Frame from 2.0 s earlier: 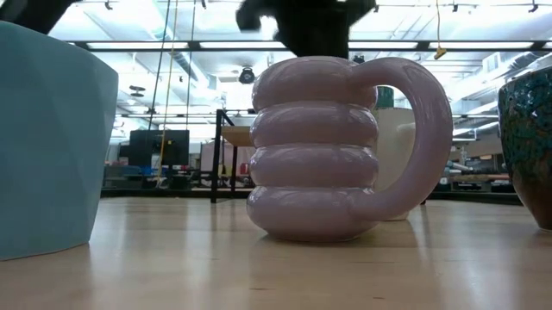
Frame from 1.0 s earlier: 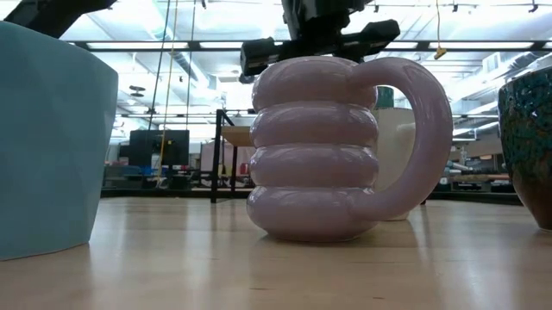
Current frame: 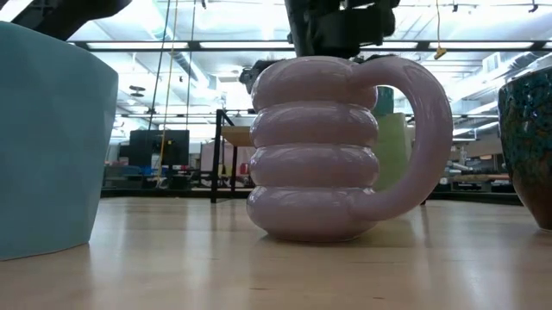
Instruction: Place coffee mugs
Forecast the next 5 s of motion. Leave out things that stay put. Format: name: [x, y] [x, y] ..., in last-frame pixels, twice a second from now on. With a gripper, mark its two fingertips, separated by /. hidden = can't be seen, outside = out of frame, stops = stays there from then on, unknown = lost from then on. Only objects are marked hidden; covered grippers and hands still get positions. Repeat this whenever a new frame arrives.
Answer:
light green and white mug: [361, 162] [310, 132] [275, 94] [263, 79] [259, 85] [257, 90] [259, 93] [260, 96] stops
robot's left gripper: [341, 143]/[341, 143] [309, 93]/[309, 93] [270, 65]/[271, 65] [266, 50]/[266, 50] [265, 62]/[265, 62] [254, 74]/[255, 74] [253, 80]/[253, 80] [258, 81]/[259, 80] [261, 82]/[264, 79] [266, 79]/[266, 77] [259, 79]/[256, 76]

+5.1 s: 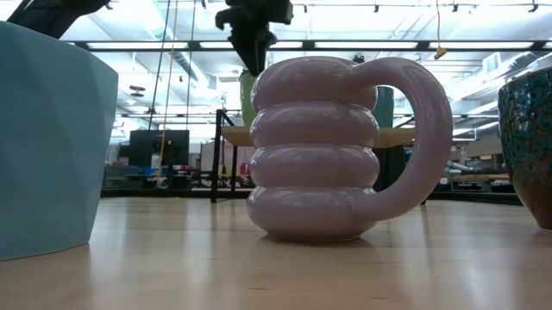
robot's left gripper: [259, 78]/[254, 76] [257, 80]/[250, 80] [255, 86]/[248, 86] [253, 91]/[251, 91] [254, 90]/[254, 90] [251, 90]/[251, 90] [248, 88]/[248, 88] [252, 89]/[252, 88] [257, 88]/[256, 88] [256, 90]/[255, 90] [256, 93]/[255, 94]

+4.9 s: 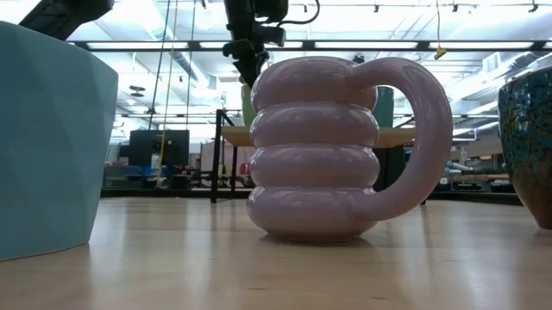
robot's left gripper: [256, 93]/[256, 93] [254, 95]/[253, 96] [253, 97]/[252, 97] [251, 99]/[250, 99] [257, 93]/[254, 94] [273, 59]/[274, 56] outside outside [232, 22]/outside outside [355, 2]/outside

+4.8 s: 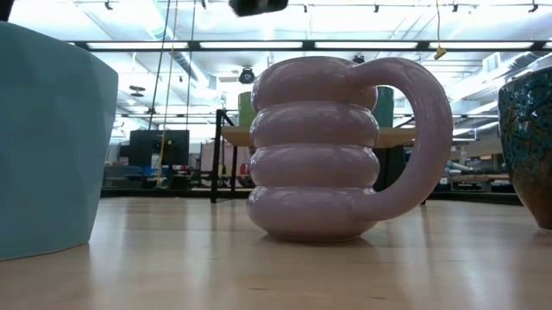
pink ribbed mug: [338, 148] [338, 148] [328, 148] [302, 149] [293, 149] [284, 150] [282, 150] [282, 150] [282, 150] [284, 149] [281, 99]
robot's left gripper: outside [348, 33]/outside [345, 68]/[371, 40] [320, 101]/[342, 81] [296, 107]/[311, 87] outside [219, 14]/outside [239, 48]/[281, 22] [246, 115]/[288, 98] [260, 123]/[273, 118] [265, 54]/[273, 51]

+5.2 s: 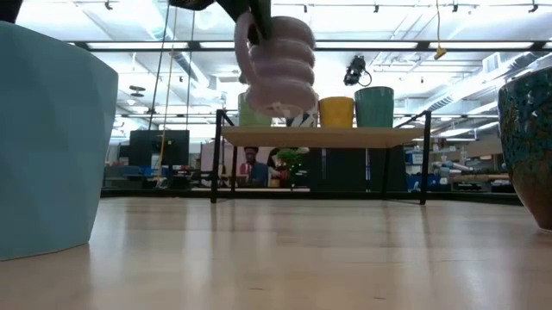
pink ribbed mug: [278, 66] [270, 78] [262, 90] [255, 100] [255, 100] [255, 101] [255, 101] [250, 101] stops
robot's left gripper: [258, 43]/[263, 40] [250, 60]/[253, 59] [242, 83]/[246, 83] [243, 92]/[247, 92] [240, 93]/[249, 92] [239, 87]/[248, 86] [242, 88]/[246, 87] [234, 89]/[238, 88] [232, 89]/[237, 88] [232, 82]/[245, 81] [236, 78]/[249, 76]

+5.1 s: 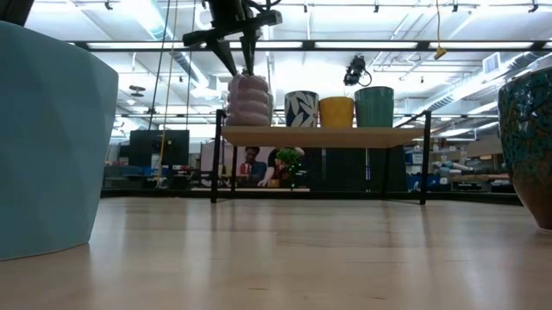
robot's left gripper: [237, 78]/[249, 75] [240, 59]/[252, 56] outside outside outside outside outside outside [64, 6]/outside [101, 58]/[134, 54] [78, 87]/[109, 88]

